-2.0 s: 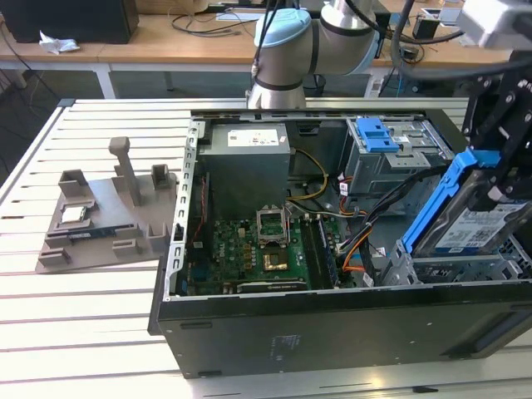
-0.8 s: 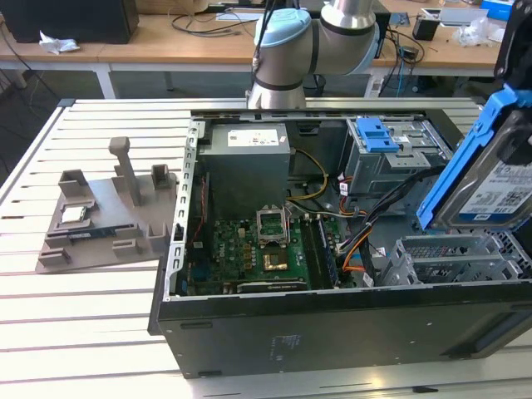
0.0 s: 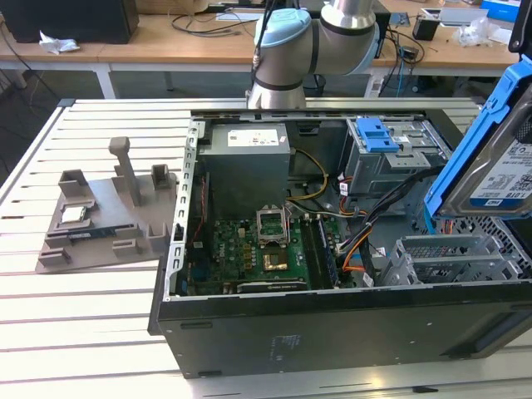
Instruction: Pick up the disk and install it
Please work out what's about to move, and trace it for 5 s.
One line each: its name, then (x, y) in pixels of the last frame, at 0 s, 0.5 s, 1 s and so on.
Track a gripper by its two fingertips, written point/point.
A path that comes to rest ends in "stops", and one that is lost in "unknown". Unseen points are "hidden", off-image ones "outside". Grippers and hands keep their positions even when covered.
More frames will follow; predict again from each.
hard disk in blue caddy: (522, 145) (522, 145) (522, 145) (515, 155) (506, 167) (498, 178) (493, 185) (489, 191) (484, 199) (480, 204) (474, 212)
black two-finger gripper: (528, 140)/(524, 130) (528, 140)/(524, 130) (528, 140)/(524, 130) (520, 150)/(517, 140) (511, 163)/(508, 153) (504, 174)/(500, 164) (499, 181)/(495, 171) (494, 188)/(491, 178) (489, 195)/(485, 185) (485, 201)/(481, 191) (479, 209)/(475, 199)

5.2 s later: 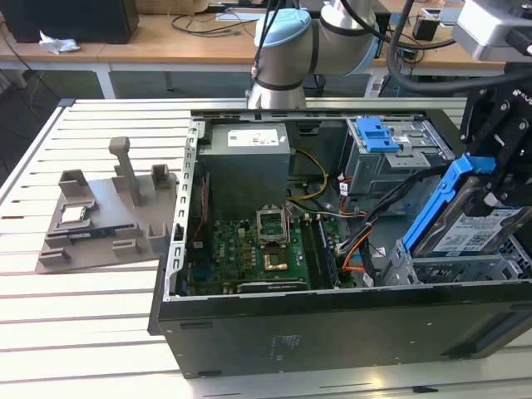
hard disk in blue caddy: (472, 215) (467, 222) (454, 242) (434, 270) stops
black two-finger gripper: (476, 213)/(473, 203) (472, 219)/(468, 209) (470, 223)/(462, 206) (471, 224)/(455, 195) (464, 219)/(456, 203) (461, 214)/(459, 209) (470, 213)/(467, 208) (476, 215)/(474, 210) (482, 218)/(479, 213) (484, 221)/(478, 212) (486, 223)/(477, 211)

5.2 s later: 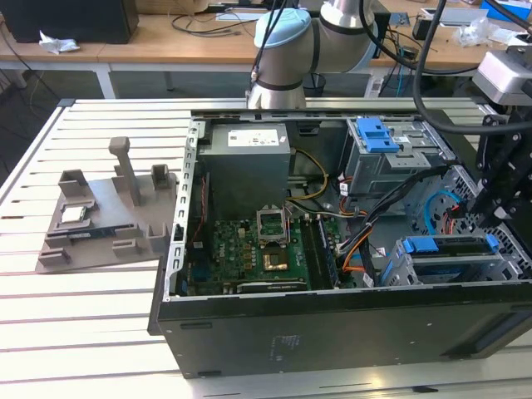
black two-finger gripper: (487, 224)/(477, 210) (492, 229)/(477, 207) (495, 227)/(480, 206) (491, 216)/(477, 195) (488, 212)/(476, 194) (486, 211)/(477, 198) (484, 211)/(479, 203) (482, 212)/(479, 208) (479, 221)/(477, 217) (477, 229)/(474, 225) (473, 234)/(471, 230)

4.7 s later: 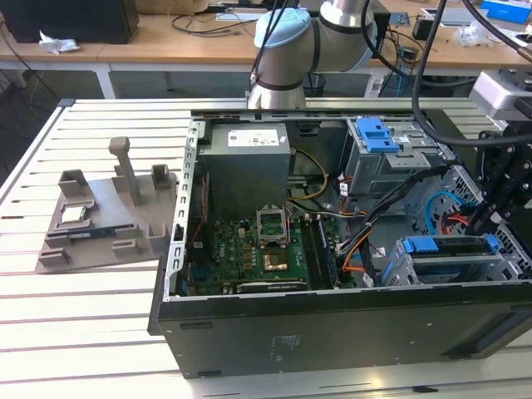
black two-finger gripper: (476, 233)/(473, 229) (472, 235)/(470, 231) (471, 237)/(468, 233) (470, 239)/(467, 234) stops

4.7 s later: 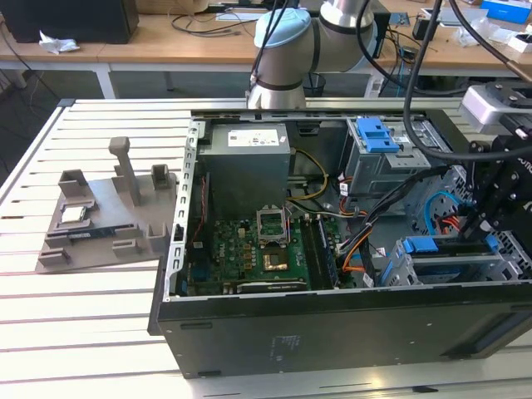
black two-finger gripper: (468, 239)/(465, 235) (467, 241)/(465, 237) (468, 241)/(465, 237) (475, 232)/(472, 228) (482, 224)/(479, 219) (489, 215)/(486, 211) (496, 206)/(493, 202) (499, 209)/(490, 197) (501, 215)/(485, 194) (494, 219)/(479, 196) (486, 222)/(473, 200)

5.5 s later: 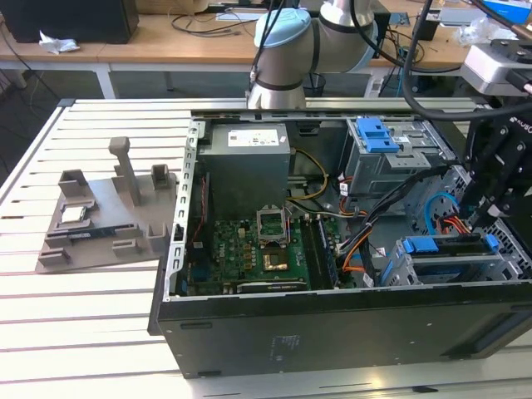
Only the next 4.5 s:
blue SATA cable: (441, 207) (443, 209) (442, 210) (441, 212) (440, 214) stops
black two-finger gripper: (477, 225)/(467, 204) (471, 220)/(468, 216) (470, 221)/(467, 217) (467, 226)/(464, 222) (462, 232)/(460, 228) (463, 236)/(460, 231) (463, 239)/(460, 235) (461, 241)/(458, 237) (458, 239)/(455, 235) (455, 239)/(453, 234)

